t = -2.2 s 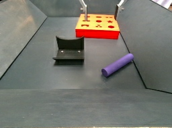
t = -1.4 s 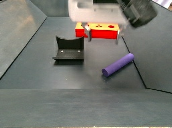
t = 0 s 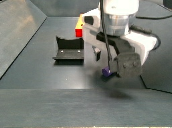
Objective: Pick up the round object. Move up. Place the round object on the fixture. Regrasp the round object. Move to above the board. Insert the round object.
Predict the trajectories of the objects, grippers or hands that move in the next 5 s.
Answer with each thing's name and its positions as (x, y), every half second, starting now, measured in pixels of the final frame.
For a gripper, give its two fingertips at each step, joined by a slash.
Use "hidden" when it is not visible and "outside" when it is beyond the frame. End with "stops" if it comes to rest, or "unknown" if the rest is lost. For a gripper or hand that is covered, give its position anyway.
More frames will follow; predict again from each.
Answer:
purple cylinder: (118, 65) (118, 65) (116, 64) (116, 63) (116, 61) (117, 57) (119, 49) (121, 36) (118, 23) (103, 9) (87, 1)
gripper: (98, 61)/(117, 71) (99, 65)/(117, 75) (103, 68)/(111, 73) (103, 68)/(111, 73) (102, 69)/(111, 73) (104, 61)/(113, 66) (105, 53)/(114, 58) (107, 43)/(117, 48) (109, 28)/(121, 33) (91, 14)/(102, 16) (80, 8)/(91, 8)

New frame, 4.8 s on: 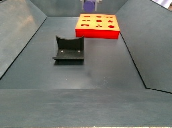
purple cylinder: (91, 2) (80, 0) (75, 4) (69, 9) (69, 13) hidden hidden hidden hidden (71, 40) (71, 40)
gripper: (84, 9)/(95, 11) (75, 7)/(85, 8) (67, 14)/(78, 15) (62, 17)/(74, 17) (64, 19)/(74, 19) (66, 35)/(75, 35) (65, 48)/(74, 48) (62, 52)/(77, 52) (58, 44)/(78, 44) (55, 30)/(77, 30) (53, 9)/(76, 8)

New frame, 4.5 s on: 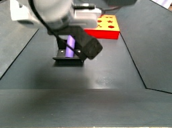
purple cylinder: (71, 40) (71, 40) (71, 40) (71, 40) (71, 40) (71, 40) (71, 40) (71, 40) (71, 40) (71, 40) (69, 34)
gripper: (55, 30)/(77, 30) (53, 9)/(76, 8) outside outside outside outside outside outside (58, 15)/(79, 14) (60, 31)/(79, 30) (65, 28)/(74, 28)

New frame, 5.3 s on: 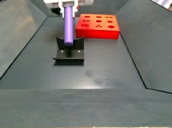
purple cylinder: (69, 26) (70, 17) (71, 7) (87, 1) hidden hidden (97, 0) (99, 1) (101, 4) (102, 8) (101, 9)
gripper: (65, 18)/(74, 18) (65, 1)/outside outside outside outside outside outside outside outside outside outside

